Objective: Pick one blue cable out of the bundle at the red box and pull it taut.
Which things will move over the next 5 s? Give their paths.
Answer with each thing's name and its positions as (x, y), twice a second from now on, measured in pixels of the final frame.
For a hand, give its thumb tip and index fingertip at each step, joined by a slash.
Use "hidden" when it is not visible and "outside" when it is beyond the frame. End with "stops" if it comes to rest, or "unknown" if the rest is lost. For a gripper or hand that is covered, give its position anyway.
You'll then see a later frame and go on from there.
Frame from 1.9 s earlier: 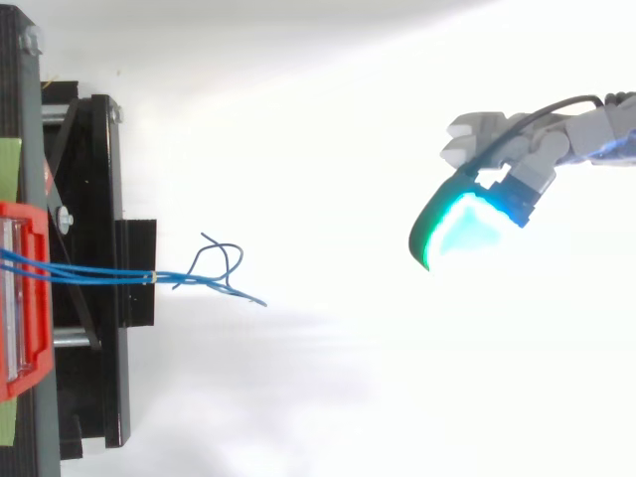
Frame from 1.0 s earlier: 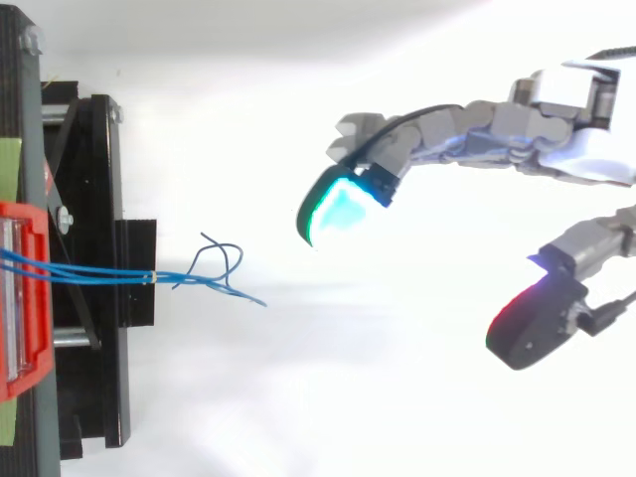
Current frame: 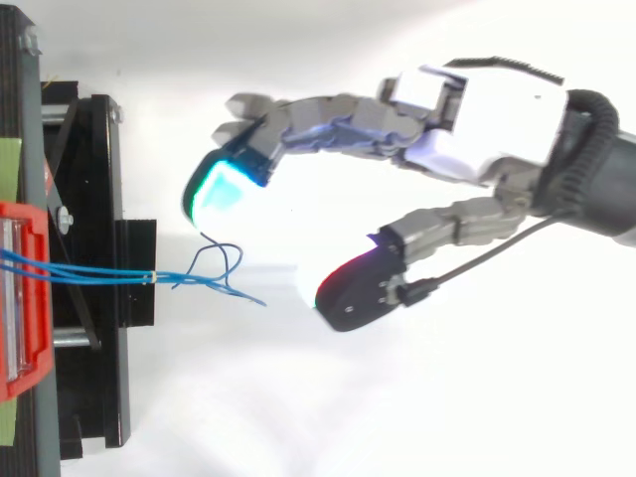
blue cable with tape marker: (139, 275) (131, 288) (141, 284) (141, 273) (133, 279) (135, 287) (134, 284) stops
blue cable: (129, 276) (123, 288) (129, 286) (129, 278) (125, 280) stops
blue cable: (135, 282) (127, 293) (129, 302) (131, 288) stops
robot hand: (308, 300)/(204, 224) (224, 340)/(156, 285) (195, 364)/(152, 319) (191, 344)/(148, 302) (182, 320)/(142, 277) (165, 343)/(126, 288) (159, 329)/(123, 288) (145, 314)/(110, 287) (138, 312)/(105, 295) (143, 306)/(113, 293) (150, 309)/(121, 296)

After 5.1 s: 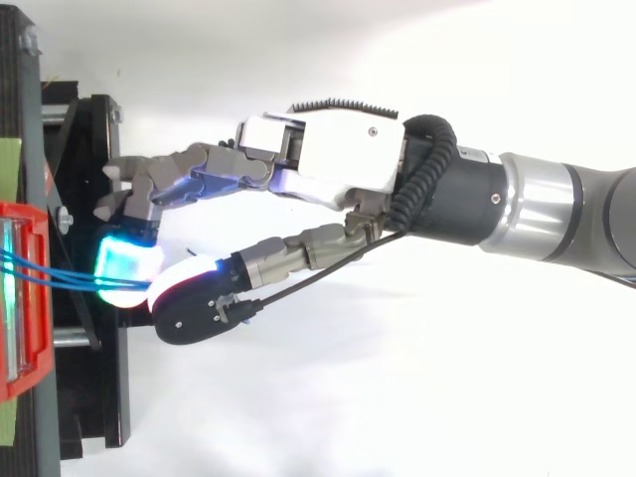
blue cable with tape marker: (131, 284) (131, 282) (131, 280) (142, 269) (155, 268) (165, 269) stops
blue cable: (125, 284) (125, 282) (125, 280) (133, 271) (143, 270) (151, 270) stops
blue cable: (131, 289) (131, 287) (131, 285) (138, 276) (143, 275) stops
robot hand: (151, 311)/(122, 298) (153, 313)/(127, 302) (158, 305)/(134, 303) (156, 295)/(134, 297) (160, 305)/(138, 299) (165, 316)/(142, 302) (164, 314)/(145, 301) (163, 311)/(148, 300) (161, 316)/(150, 301) (167, 318)/(149, 300) (159, 313)/(146, 303)

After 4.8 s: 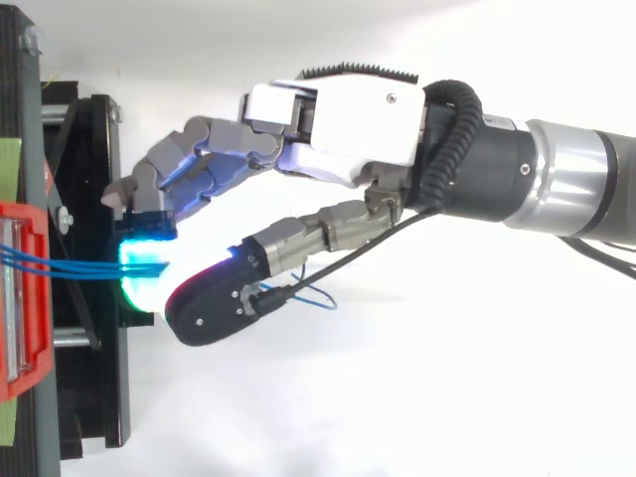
blue cable with tape marker: (169, 268) (167, 271) (171, 273) (175, 275) (173, 277) (172, 278) (173, 279) (171, 283) (170, 286) stops
blue cable: (153, 269) (153, 272) (156, 274) (158, 275) (157, 276) (155, 277) (155, 278) (154, 281) (153, 284) stops
blue cable: (147, 276) (147, 279) (147, 281) (147, 281) (146, 283) (145, 286) (145, 289) (143, 293) (140, 297) (138, 300) (137, 306)
robot hand: (163, 313)/(147, 302) (153, 313)/(145, 305) (167, 336)/(140, 308) (153, 325)/(137, 310) (144, 324)/(136, 310) (152, 337)/(133, 311) (157, 343)/(131, 312) (153, 341)/(132, 315) (149, 340)/(134, 317) (147, 339)/(133, 318) (155, 349)/(130, 319)

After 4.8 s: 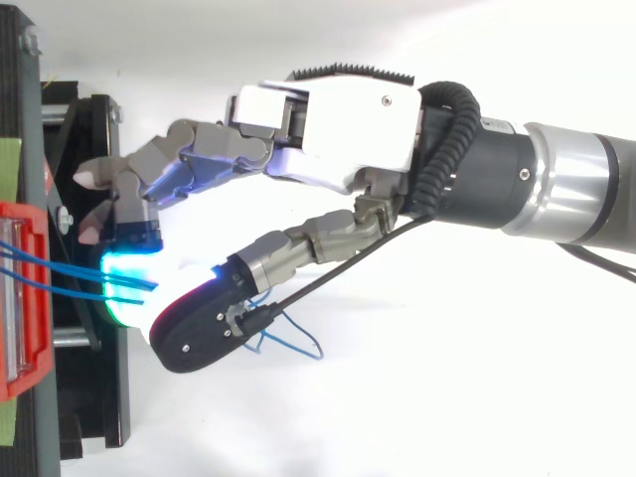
blue cable with tape marker: (167, 290) (166, 289) (165, 289) (166, 290) (167, 289) (166, 289) (160, 289) (155, 295) (152, 298) (154, 301) (158, 301)
blue cable: (151, 287) (152, 288) (153, 288) (153, 289) (153, 289) (154, 290) (151, 289) (147, 293) (144, 296) (145, 299) (148, 300)
blue cable: (137, 302) (136, 311) (135, 319) (133, 321) (132, 323) (125, 333) (123, 334) stops
robot hand: (147, 339)/(131, 319) (163, 360)/(129, 320) (174, 374)/(127, 320) (154, 353)/(127, 321) (147, 348)/(130, 322) (157, 361)/(130, 323) (132, 324)/(129, 324) (142, 345)/(131, 324) (146, 354)/(129, 325) (163, 376)/(125, 326) (158, 368)/(122, 326)

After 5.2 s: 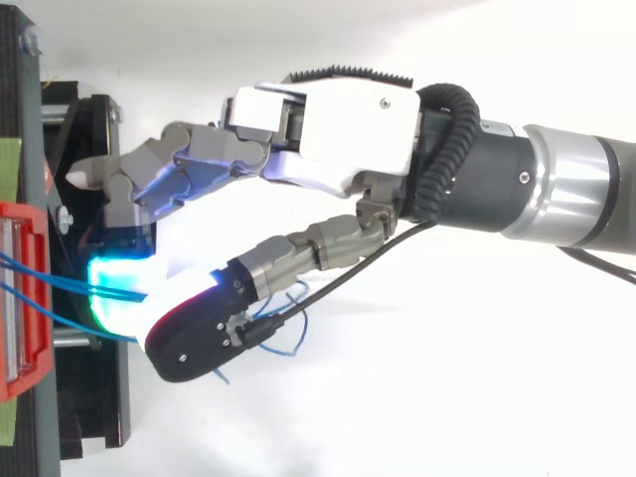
blue cable with tape marker: (159, 300) (153, 301) (147, 305) (151, 303) (154, 303) (148, 309) (144, 313) (148, 314) (152, 314) (151, 314) (146, 314)
blue cable: (149, 299) (145, 300) (141, 305) (143, 303) (144, 302) (140, 308) stops
blue cable: (123, 338) (121, 339) (119, 341) (119, 340) (119, 340) (118, 343) (117, 345) stops
robot hand: (142, 348)/(121, 327) (143, 354)/(121, 328) (156, 373)/(122, 330) (143, 353)/(124, 331) (135, 342)/(126, 332) (147, 364)/(125, 334) (156, 380)/(123, 335) (149, 373)/(119, 336) (142, 364)/(117, 337) (138, 359)/(120, 338) (140, 364)/(121, 338)

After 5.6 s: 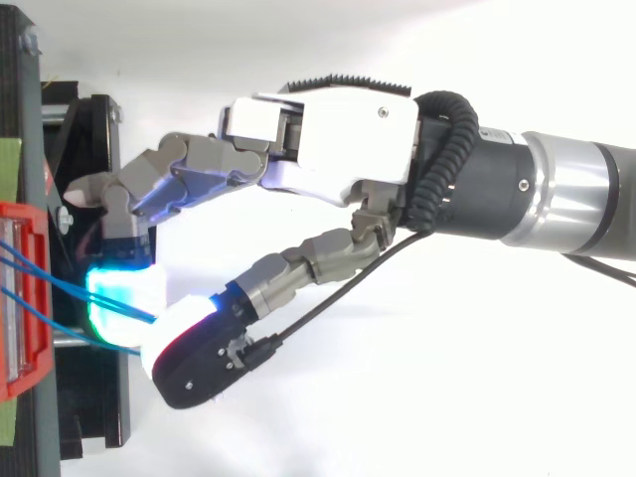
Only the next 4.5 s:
blue cable with tape marker: (143, 316) (147, 315) (150, 314) (149, 314) (146, 313) (145, 313) (144, 315) (139, 322) (137, 327) (137, 329)
blue cable: (137, 315) (139, 314) (141, 312) (140, 312) (138, 312) (137, 312) (136, 314) (133, 322) (131, 327) (131, 329)
robot hand: (148, 375)/(120, 338) (142, 363)/(123, 338) (136, 351)/(125, 339) (136, 352)/(126, 339) (136, 357)/(126, 339) (136, 359)/(126, 339) (139, 363)/(125, 339) (149, 379)/(122, 340) (154, 387)/(117, 340) (155, 388)/(113, 341)

